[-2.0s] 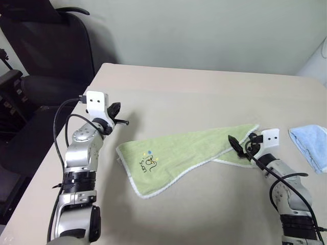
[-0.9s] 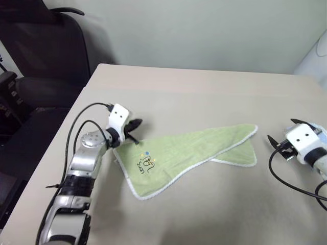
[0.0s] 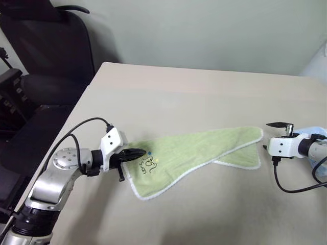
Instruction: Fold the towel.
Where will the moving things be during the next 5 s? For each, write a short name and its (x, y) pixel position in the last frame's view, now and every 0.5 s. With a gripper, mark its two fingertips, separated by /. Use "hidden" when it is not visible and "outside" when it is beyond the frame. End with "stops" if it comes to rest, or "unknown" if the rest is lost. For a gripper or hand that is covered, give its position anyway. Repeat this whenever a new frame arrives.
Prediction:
green towel: (183, 156) (183, 156) (183, 156) (183, 156) (183, 156) (200, 143) (213, 82) (206, 103) (195, 132) (190, 139) (188, 138)
left gripper: (145, 151)/(147, 152) (148, 152)/(150, 154) (149, 159)/(149, 168) (153, 173)/(149, 191) (154, 184)/(152, 195) (164, 132)/(165, 136) (145, 58)/(149, 61) (136, 92)/(140, 94) (135, 122)/(139, 124) (132, 140)/(138, 144) (124, 114)/(134, 117)
right gripper: (263, 146)/(266, 124) (254, 138)/(253, 120) (254, 135)/(252, 131) (254, 137)/(252, 134) (255, 140)/(253, 136) (267, 120)/(266, 116) (308, 84)/(309, 80) (299, 104)/(301, 100) (273, 117)/(275, 114) (243, 120)/(247, 119) (250, 132)/(264, 127)

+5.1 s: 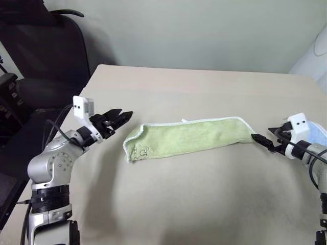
green towel: (188, 138) (188, 138) (187, 138) (188, 138) (183, 138) (178, 139) (174, 140) (170, 141) (168, 140) (171, 137) (200, 133)
left gripper: (122, 109)/(133, 112) (137, 126)/(146, 134) (145, 144)/(151, 157) (150, 156)/(155, 171) (147, 155)/(154, 166) (143, 154)/(152, 162) (142, 156)/(151, 159) (146, 158)/(150, 158) (139, 151)/(142, 152) (142, 133)/(145, 133) (207, 135)/(211, 138)
right gripper: (251, 134)/(268, 129) (248, 127)/(259, 127) (242, 126)/(248, 125) (242, 124)/(244, 123) (225, 124)/(227, 122) (209, 123)/(211, 121) (199, 123)/(201, 122) (189, 135)/(191, 134) (187, 139)/(190, 137) (187, 140)/(189, 139) (224, 129)/(226, 128)

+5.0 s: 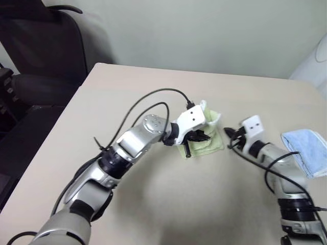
green towel: (200, 133) (203, 136) (201, 137) (201, 137) (201, 137) (201, 137) (200, 135) (196, 127) (191, 119) (152, 104) (130, 111)
left gripper: (207, 135)/(211, 138) (214, 128)/(220, 137) (155, 124)/(162, 128) (162, 125)/(170, 129) (191, 122)/(194, 125) (188, 133)/(191, 135) (177, 128)/(180, 130) (175, 122)/(178, 123) (173, 115)/(176, 116) (140, 100)/(144, 100) (117, 103)/(125, 103)
right gripper: (224, 129)/(226, 128) (239, 120)/(241, 119) (194, 125)/(197, 123) (196, 135)/(201, 130) (209, 127)/(216, 122) (211, 133)/(216, 130) (213, 129)/(228, 119) (212, 126)/(229, 116) (212, 123)/(230, 113) (214, 121)/(233, 110) (211, 121)/(230, 110)

